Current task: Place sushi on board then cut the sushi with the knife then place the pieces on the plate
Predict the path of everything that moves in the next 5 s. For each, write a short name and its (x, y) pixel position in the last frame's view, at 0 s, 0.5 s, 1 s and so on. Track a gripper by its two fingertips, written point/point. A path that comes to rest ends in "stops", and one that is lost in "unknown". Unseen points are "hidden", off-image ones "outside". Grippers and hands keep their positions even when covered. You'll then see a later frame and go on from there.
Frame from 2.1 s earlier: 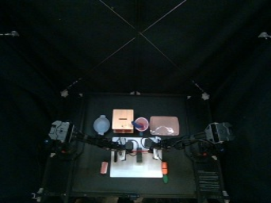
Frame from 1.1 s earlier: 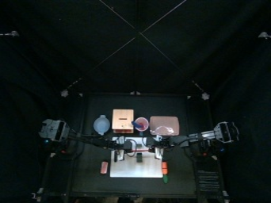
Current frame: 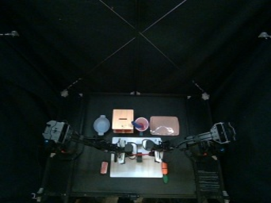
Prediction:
red knife: (143, 155) (143, 155) (143, 155) (143, 154) (143, 154) (143, 156) (143, 158) (143, 158) (144, 160) (147, 160) (150, 160)
left gripper: (133, 156)/(133, 154) (133, 156)/(133, 155) (133, 156)/(133, 155) (132, 155)/(132, 154) (132, 155)/(132, 154) (132, 158)/(132, 156) (133, 159)/(133, 158) (133, 160)/(133, 158) (132, 161)/(133, 159) stops
right gripper: (149, 155)/(149, 153) (149, 156)/(149, 154) (149, 156)/(148, 154) (149, 155)/(148, 153) (149, 155)/(148, 153) (149, 157)/(149, 155) (149, 159)/(149, 157) (149, 159)/(149, 158) (150, 161)/(149, 159) (154, 161)/(154, 159) (158, 161)/(158, 159)

